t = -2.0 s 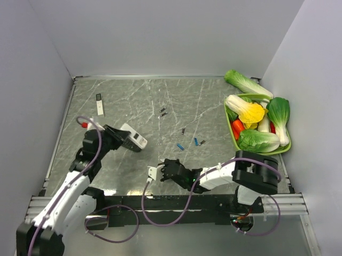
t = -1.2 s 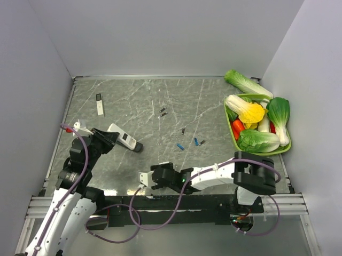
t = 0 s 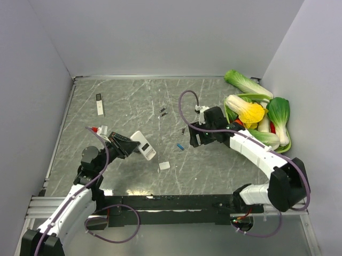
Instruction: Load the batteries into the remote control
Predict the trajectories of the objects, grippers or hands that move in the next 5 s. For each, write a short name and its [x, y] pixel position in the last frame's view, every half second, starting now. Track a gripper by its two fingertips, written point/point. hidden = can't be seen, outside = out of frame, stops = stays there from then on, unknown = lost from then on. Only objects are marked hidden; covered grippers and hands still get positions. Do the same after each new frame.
white remote control: [143, 146] [144, 146] [145, 146] [145, 147] [145, 148] [151, 147] [154, 148] stops
black battery: [183, 131] [183, 131] [183, 131] [183, 131] [183, 133] hidden hidden [159, 157] stops
robot's left gripper: [137, 142]/[139, 142] [139, 143]/[140, 143] [139, 143]/[140, 143] [139, 143]/[141, 143] [140, 144]/[141, 144] [147, 143]/[148, 143] [150, 143]/[151, 143] stops
robot's right gripper: [190, 143]/[203, 139] [186, 132]/[193, 131] [183, 131]/[188, 131] [181, 130]/[185, 130] [182, 131]/[182, 131] [172, 138]/[172, 138] [158, 154]/[158, 154] [158, 161]/[158, 161] stops

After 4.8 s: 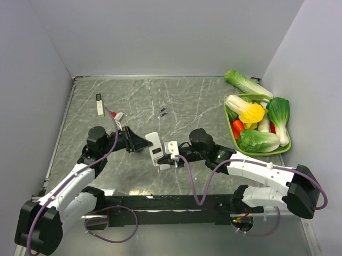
white remote control: [156, 149] [156, 150] [156, 150] [156, 150] [157, 150] [157, 151] [157, 150] [156, 150] [155, 150] [152, 147] [149, 145]
robot's left gripper: [151, 143]/[152, 143] [151, 144]/[152, 144] [151, 144]/[152, 144] [152, 144]/[153, 144] [152, 144]/[153, 144] [152, 145]/[153, 144] [152, 145]/[153, 144] [152, 144]/[153, 143] [150, 146]/[151, 145] [145, 142]/[145, 141] [144, 142]/[144, 141]
robot's right gripper: [157, 162]/[157, 162] [157, 162]/[157, 162] [157, 163]/[157, 163] [157, 163]/[157, 163] [157, 165]/[157, 163] [158, 166]/[157, 163] [160, 167]/[158, 162] [161, 170]/[158, 158] [160, 154]/[164, 138] [159, 153]/[166, 145] [156, 156]/[161, 151]

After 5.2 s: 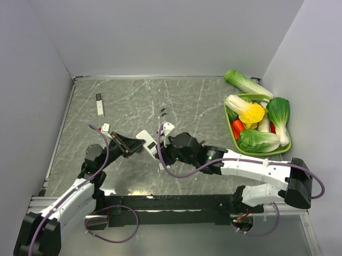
white remote control: [149, 145] [149, 145] [148, 145] [148, 145] [147, 143] [145, 142] [145, 141] stops
robot's left gripper: [144, 142]/[144, 140] [144, 141]/[144, 140] [144, 142]/[144, 140] [143, 141]/[143, 140] [141, 142]/[141, 141] [140, 140]/[140, 139] [138, 139]/[138, 138] stops
robot's right gripper: [155, 155]/[160, 150] [154, 156]/[157, 152] [154, 156]/[157, 153] [154, 154]/[155, 152] [155, 156]/[156, 155] [159, 160]/[160, 159] [165, 156]/[178, 147] [155, 154]/[167, 148] [153, 153]/[163, 148] [153, 152]/[161, 149] [152, 151]/[158, 148]

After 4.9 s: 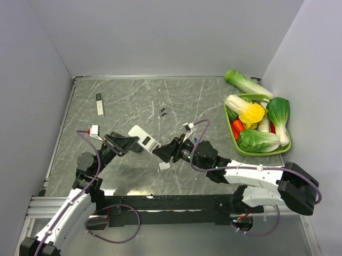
white remote control: [144, 139] [144, 139] [143, 138] [143, 139] [144, 140] [143, 141] [142, 142] [140, 143] [139, 143] stops
black battery: [154, 147] [153, 146] [153, 145] [153, 146] [154, 146] [153, 147] [151, 148] [150, 150] [149, 149] stops
robot's right gripper: [153, 150]/[159, 147] [152, 151]/[155, 149] [154, 150]/[155, 150] [154, 148]/[158, 147] [154, 149]/[157, 148] [154, 149]/[155, 149] [153, 150]/[154, 150] [152, 152]/[152, 152] [158, 148]/[167, 145] [189, 133]/[205, 133] [199, 142]/[207, 131]

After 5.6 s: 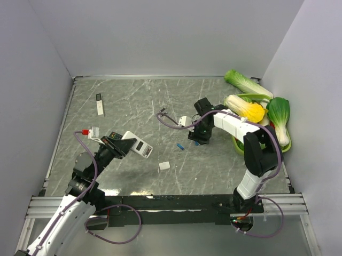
black battery: [146, 151] [146, 151] [146, 151] [146, 151] [146, 152] [146, 152] [150, 155] [150, 150] [149, 145] [147, 143] [146, 142]
black battery: hidden hidden hidden hidden [202, 146] [202, 146] hidden hidden [153, 141] [149, 141] [148, 141]
robot's left gripper: [133, 138]/[135, 138] [133, 138]/[135, 138] [133, 138]/[135, 138] [133, 138]/[135, 138] [134, 139]/[135, 139] [134, 140]/[135, 140] [136, 143]/[137, 143] [136, 138]/[136, 137] [134, 135]/[134, 135] [133, 134]/[133, 133] [132, 133]/[132, 132]
robot's right gripper: [201, 144]/[202, 136] [201, 147]/[201, 140] [201, 145]/[201, 142] [201, 144]/[202, 142] [200, 146]/[201, 146] [200, 147]/[203, 145] [200, 145]/[200, 145] [166, 135]/[167, 135] [152, 137]/[153, 137] [149, 138]/[149, 138] [148, 139]/[148, 139]

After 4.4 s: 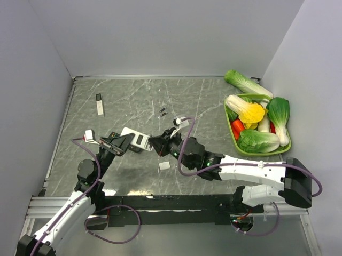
robot's right gripper: [150, 138]/[150, 138] [148, 139]/[149, 139] [147, 140]/[148, 139] [145, 141]/[149, 140] [142, 143]/[150, 140] [144, 148]/[158, 140] [157, 138]/[163, 129] [154, 146]/[157, 140] [154, 143]/[156, 137] stops

